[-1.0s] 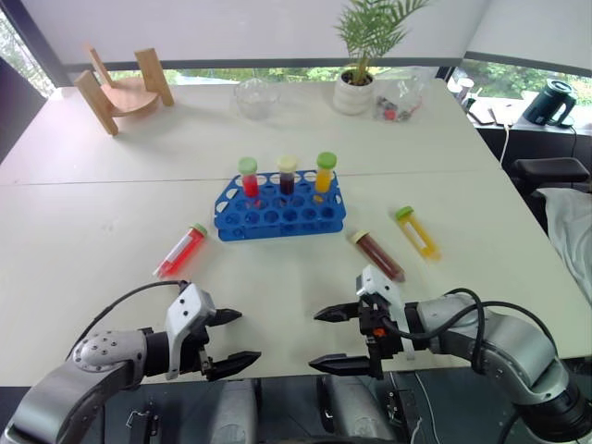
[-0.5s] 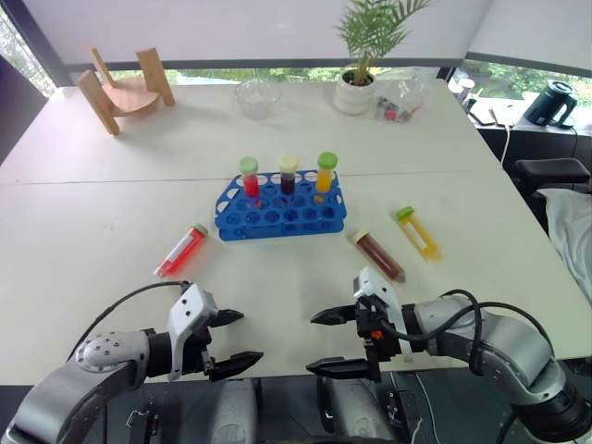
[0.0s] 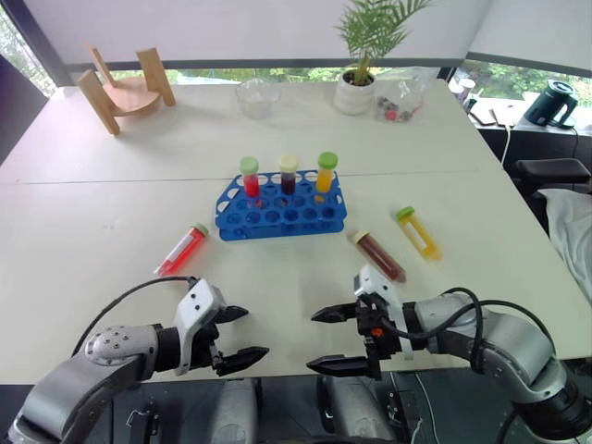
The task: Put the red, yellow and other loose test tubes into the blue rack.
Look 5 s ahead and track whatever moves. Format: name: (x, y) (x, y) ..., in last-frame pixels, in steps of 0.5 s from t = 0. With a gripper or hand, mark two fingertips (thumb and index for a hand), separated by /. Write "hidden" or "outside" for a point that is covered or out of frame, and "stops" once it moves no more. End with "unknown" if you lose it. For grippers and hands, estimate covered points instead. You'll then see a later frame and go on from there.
yellow test tube with green cap: (418, 233) (418, 233) (435, 228) (384, 187) (338, 173) (320, 182) (321, 198) (324, 202) stops
brown test tube with cream cap: (378, 256) (378, 256) (378, 256) (370, 253) (376, 253) (376, 253) hidden (376, 253) (381, 251) (389, 248) (390, 248)
red test tube with green cap: (181, 252) (179, 256) (179, 256) (169, 260) (177, 253) (174, 254) (174, 254) (174, 254) hidden (177, 253) (177, 253)
left gripper: (249, 312)/(270, 350) (233, 232)/(242, 282) (233, 242)/(245, 289) (212, 230)/(228, 272) (194, 218)/(211, 254) (197, 226)/(213, 262) (196, 227)/(213, 263) (213, 241)/(224, 282) (235, 271)/(241, 318) (247, 270)/(256, 316) (252, 267)/(263, 311)
right gripper: (311, 319)/(306, 364) (426, 166)/(402, 192) (418, 172)/(410, 223) (375, 168)/(365, 182) (352, 153)/(326, 155) (330, 162)/(306, 166) (325, 168)/(294, 189) (356, 186)/(331, 216) (369, 232)/(357, 256) (377, 235)/(371, 252) (380, 238)/(377, 255)

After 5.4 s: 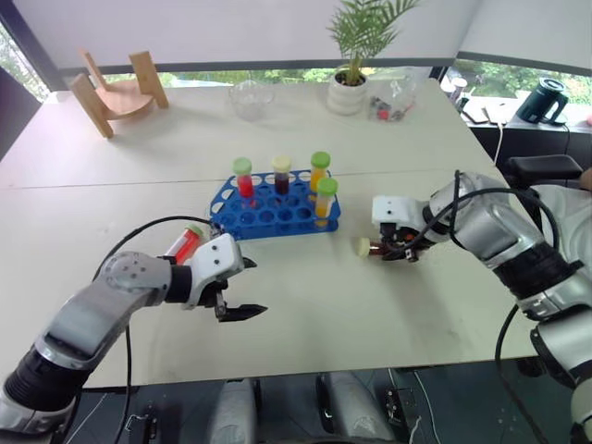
brown test tube with cream cap: (390, 248) (281, 168) (287, 186) (273, 194) (279, 200) (284, 204) stops
red test tube with green cap: (177, 253) (177, 253) (169, 255) (169, 255) (172, 254) (175, 253) (173, 251) (172, 249) (206, 144) (246, 183) (245, 189)
left gripper: (257, 265)/(268, 308) (188, 218)/(206, 250) (188, 221)/(206, 253) (188, 233)/(207, 265) (169, 218)/(190, 248) (157, 220)/(179, 246) (169, 230)/(182, 247) (181, 241)/(185, 249) (200, 137)/(217, 144) (236, 174)/(255, 182) (237, 179)/(254, 189)
right gripper: (382, 240)/(381, 257) (290, 156)/(265, 166) (295, 175)/(274, 181) (280, 188)/(261, 194) (291, 189)/(272, 215) (298, 217)/(296, 265) (291, 233)/(286, 277) (285, 248)/(277, 290) (305, 219)/(296, 253) (314, 222)/(306, 254) (310, 218)/(302, 251)
human hand on the left: outside outside outside outside outside outside outside outside (575, 207)/(543, 211) (574, 204)/(543, 215) (555, 202)/(532, 209)

